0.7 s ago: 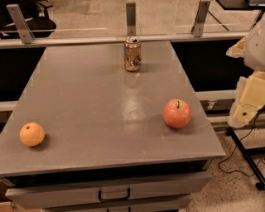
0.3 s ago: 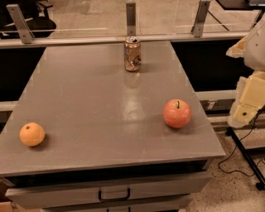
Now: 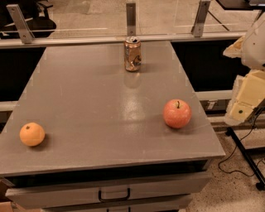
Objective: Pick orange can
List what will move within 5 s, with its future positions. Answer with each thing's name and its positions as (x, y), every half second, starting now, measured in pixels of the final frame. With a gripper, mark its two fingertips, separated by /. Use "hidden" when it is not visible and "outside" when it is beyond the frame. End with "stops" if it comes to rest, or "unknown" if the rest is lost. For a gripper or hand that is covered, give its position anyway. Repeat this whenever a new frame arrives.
orange soda can: (132, 54) (132, 54) (132, 54) (132, 54) (132, 54) (132, 54) (132, 54) (132, 55) (131, 55) (129, 52) (122, 46)
robot gripper: (231, 122)/(224, 53) (204, 106)/(205, 47) (194, 100)/(197, 46) (183, 97)/(190, 47) (157, 85)/(172, 43) (140, 75)/(161, 41) (131, 67)/(149, 41) (125, 61)/(136, 43) (120, 55)/(123, 44) (119, 50)/(120, 41) (113, 43)/(115, 33)

